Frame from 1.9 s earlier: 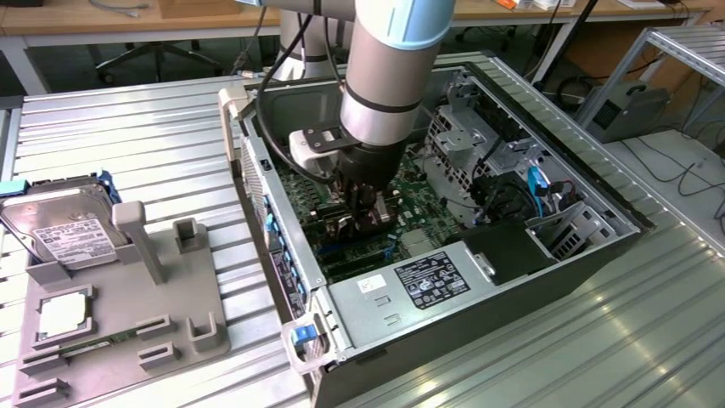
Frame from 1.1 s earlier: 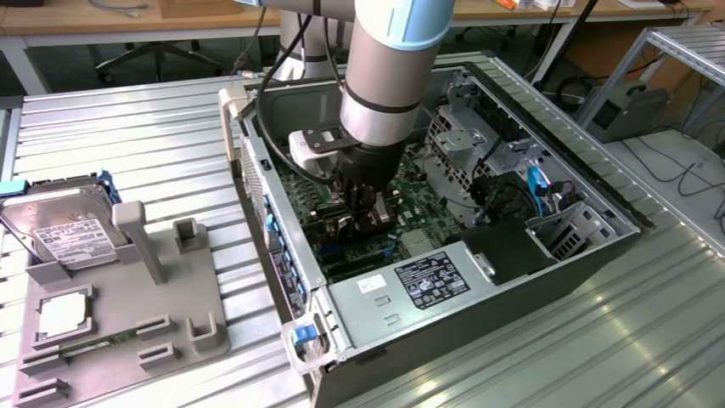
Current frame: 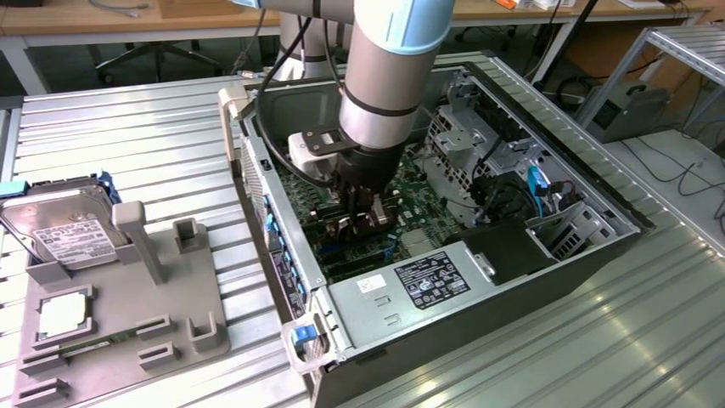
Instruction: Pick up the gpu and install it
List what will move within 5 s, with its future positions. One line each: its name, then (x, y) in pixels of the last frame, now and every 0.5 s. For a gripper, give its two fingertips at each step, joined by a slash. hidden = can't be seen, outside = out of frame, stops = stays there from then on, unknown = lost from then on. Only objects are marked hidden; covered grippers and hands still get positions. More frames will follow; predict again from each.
gripper: (357, 239)/(351, 223) (358, 237)/(351, 219) (359, 235)/(351, 215) (360, 233)/(351, 212) (359, 228)/(352, 210) stops

